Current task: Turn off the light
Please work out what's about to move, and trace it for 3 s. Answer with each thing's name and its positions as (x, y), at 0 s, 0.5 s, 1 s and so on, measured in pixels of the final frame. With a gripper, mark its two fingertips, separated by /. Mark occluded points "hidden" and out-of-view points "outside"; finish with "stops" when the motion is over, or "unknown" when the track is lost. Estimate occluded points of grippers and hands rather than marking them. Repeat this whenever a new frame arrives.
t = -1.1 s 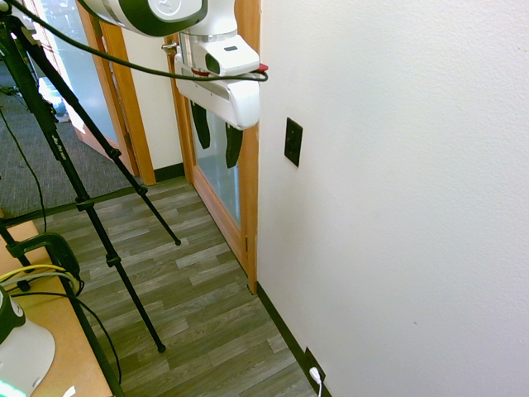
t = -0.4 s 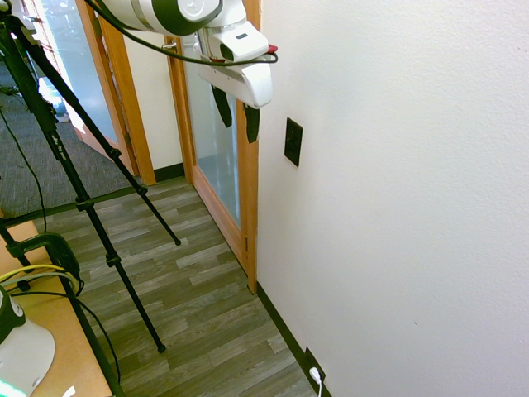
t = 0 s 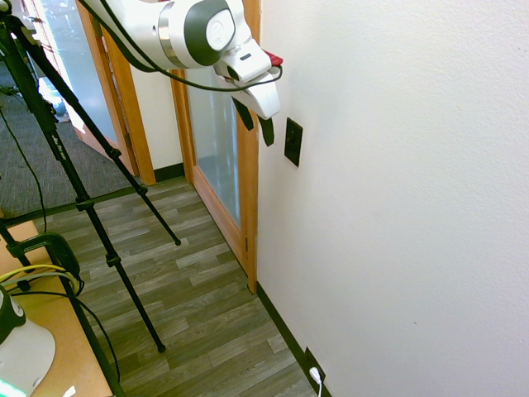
gripper: (270, 141)/(253, 128) (283, 142)/(268, 128) (286, 142)/(271, 128) (290, 136)/(283, 129) (291, 135)/(289, 133) stops

